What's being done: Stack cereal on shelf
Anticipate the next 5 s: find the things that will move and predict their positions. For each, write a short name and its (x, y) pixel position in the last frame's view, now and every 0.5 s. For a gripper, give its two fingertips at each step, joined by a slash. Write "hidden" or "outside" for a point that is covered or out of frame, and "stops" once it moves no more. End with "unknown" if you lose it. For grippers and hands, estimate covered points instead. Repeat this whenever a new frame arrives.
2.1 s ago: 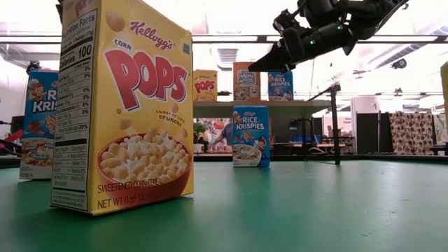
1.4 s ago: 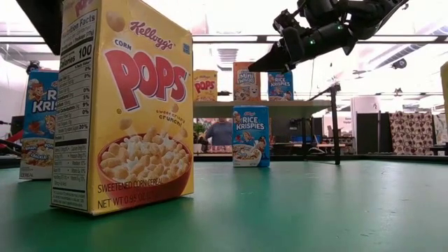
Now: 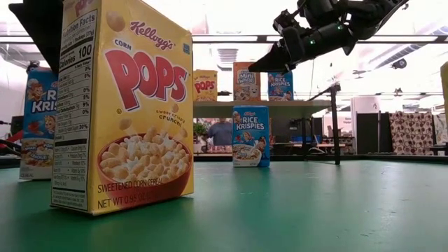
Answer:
blue Rice Krispies box: (56, 123) (67, 115) (104, 95) (158, 67) (192, 52) (194, 56) (197, 60) (203, 57) (206, 56) (216, 56) (255, 59)
robot's left gripper: (79, 82)/(66, 73) (81, 81)/(71, 75) (125, 35)/(118, 27) (164, 11)/(160, 6) (179, 27)/(178, 23) (184, 27)/(182, 24) (184, 30)/(183, 27) (190, 28)/(190, 25) (190, 28)/(190, 25) (191, 13)/(187, 9) outside
robot's right gripper: (249, 70)/(249, 70) (249, 70)/(249, 70) (262, 63)/(262, 63) (271, 45)/(271, 45) (250, 34)/(249, 38) (224, 37)/(222, 46) (209, 36)/(205, 45) (204, 31)/(202, 39) (204, 32)/(202, 38) (214, 36)/(212, 41) (256, 40)/(254, 45)

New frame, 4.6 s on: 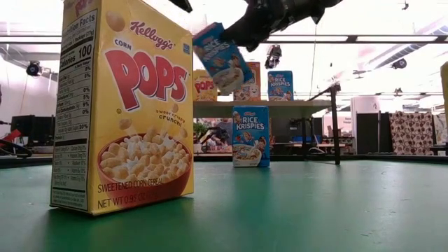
blue Rice Krispies box: (221, 58) (264, 59) (279, 66) (276, 74) (275, 76) (275, 76) (276, 76) (276, 76) (276, 77) (279, 77) (283, 77)
robot's left gripper: (190, 7)/(187, 4) outside (193, 2)/outside outside outside (180, 7)/(175, 1) stops
robot's right gripper: (222, 37)/(220, 42) (266, 42)/(264, 47) (282, 49)/(282, 53) (281, 59)/(282, 63) (285, 53)/(288, 59) (280, 34)/(283, 44) (278, 47)/(281, 56) (273, 53)/(276, 59) (273, 57)/(275, 60) (278, 59)/(277, 60) (284, 59)/(282, 59)

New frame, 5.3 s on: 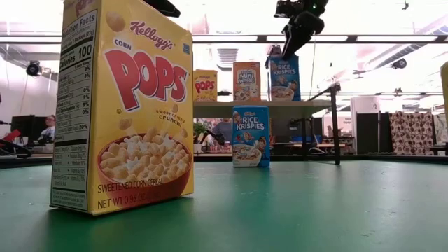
robot's right gripper: (284, 59)/(282, 59) (284, 61)/(282, 62) (283, 61)/(281, 62) (279, 52)/(278, 53) (281, 51)/(280, 52) (291, 81)/(291, 81) (294, 82)/(294, 82) (278, 82)/(278, 82) (279, 85)/(279, 85) (285, 88)/(285, 88) (282, 94)/(282, 94)

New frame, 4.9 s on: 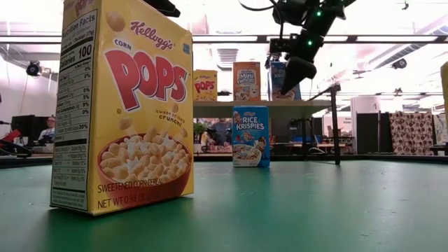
orange Mini-Wheats box: hidden hidden hidden hidden hidden hidden hidden (235, 46) (238, 71) stops
robot's left gripper: (179, 9)/(174, 3) (156, 43)/(161, 35) (121, 70)/(134, 58) (93, 86)/(117, 79) (73, 107)/(98, 106) (80, 108)/(95, 107) (162, 41)/(169, 32) (228, 21)/(228, 17) (235, 48)/(235, 45) (237, 49)/(237, 47) (238, 50)/(238, 48)
robot's right gripper: (282, 94)/(282, 94) (280, 83)/(280, 83) (281, 62)/(281, 62) (282, 64)/(282, 64) (284, 65)/(284, 65) stops

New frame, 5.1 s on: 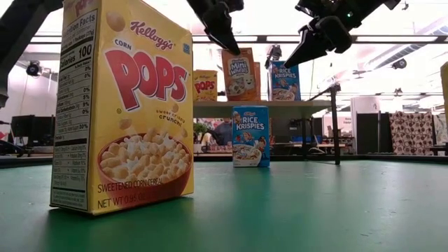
orange Mini-Wheats box: (239, 74) (239, 76) (239, 76) (239, 76) (244, 76) (247, 76) stops
robot's left gripper: (238, 50)/(238, 48) (233, 37)/(232, 33) (209, 38)/(209, 38) (219, 68)/(219, 68) (227, 70)/(227, 70) (230, 67)/(230, 67) (232, 65)/(232, 65) (227, 67)/(227, 67) (242, 63)/(242, 63) (241, 64)/(241, 64) (239, 65)/(239, 65)
robot's right gripper: (285, 66)/(285, 66) (285, 66)/(285, 66) (284, 66)/(284, 66) (284, 66)/(284, 66) (284, 66)/(284, 66) (284, 66)/(284, 66) (284, 66)/(284, 66) (283, 66)/(283, 66) (277, 83)/(277, 83) stops

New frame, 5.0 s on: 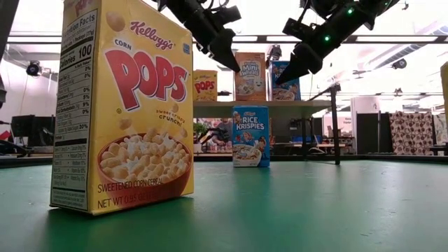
robot's left gripper: (239, 65)/(239, 65) (228, 52)/(228, 52) (207, 36)/(207, 36) stops
robot's right gripper: (277, 83)/(277, 83) (273, 80)/(273, 80) (287, 33)/(287, 33) outside outside outside outside outside outside outside outside

